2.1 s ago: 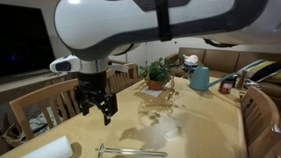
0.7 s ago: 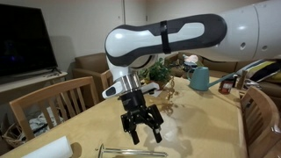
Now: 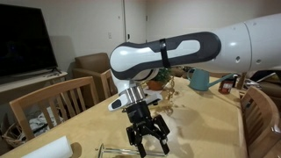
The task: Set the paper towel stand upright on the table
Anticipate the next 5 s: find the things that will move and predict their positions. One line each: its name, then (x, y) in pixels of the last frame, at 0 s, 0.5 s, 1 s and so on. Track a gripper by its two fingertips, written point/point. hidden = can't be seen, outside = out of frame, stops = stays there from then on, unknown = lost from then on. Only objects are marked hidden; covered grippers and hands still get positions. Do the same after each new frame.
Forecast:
chrome wire paper towel stand: (128, 155) (129, 155) (130, 155) (130, 156) hidden hidden (124, 155) (112, 149) (104, 146) (102, 142) (100, 138)
gripper: (144, 156)/(166, 153) (143, 156)/(165, 154) outside outside outside outside outside outside (112, 156)/(112, 156) (115, 145)/(116, 146) (117, 138)/(117, 139)

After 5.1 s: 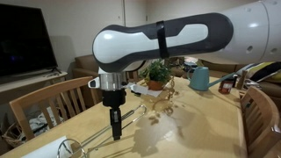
chrome wire paper towel stand: (99, 137) (118, 143) (110, 156) (85, 156) (78, 151) (85, 148) (93, 150) (97, 152) (93, 152) (85, 152) (78, 153)
gripper: (117, 139)/(117, 140) (126, 156)/outside outside outside outside outside outside outside outside (66, 154)/(63, 153) (73, 142)/(64, 138)

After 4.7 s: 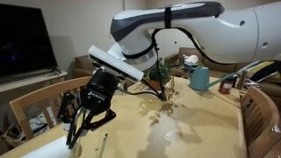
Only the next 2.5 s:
chrome wire paper towel stand: (83, 153) (75, 154) (69, 152) (62, 151) (59, 150) (59, 150)
gripper: (69, 148)/(66, 147) (76, 141)/(59, 134) (87, 137)/(50, 119) (89, 130)/(53, 111) (92, 112)/(65, 91) (95, 105)/(72, 83)

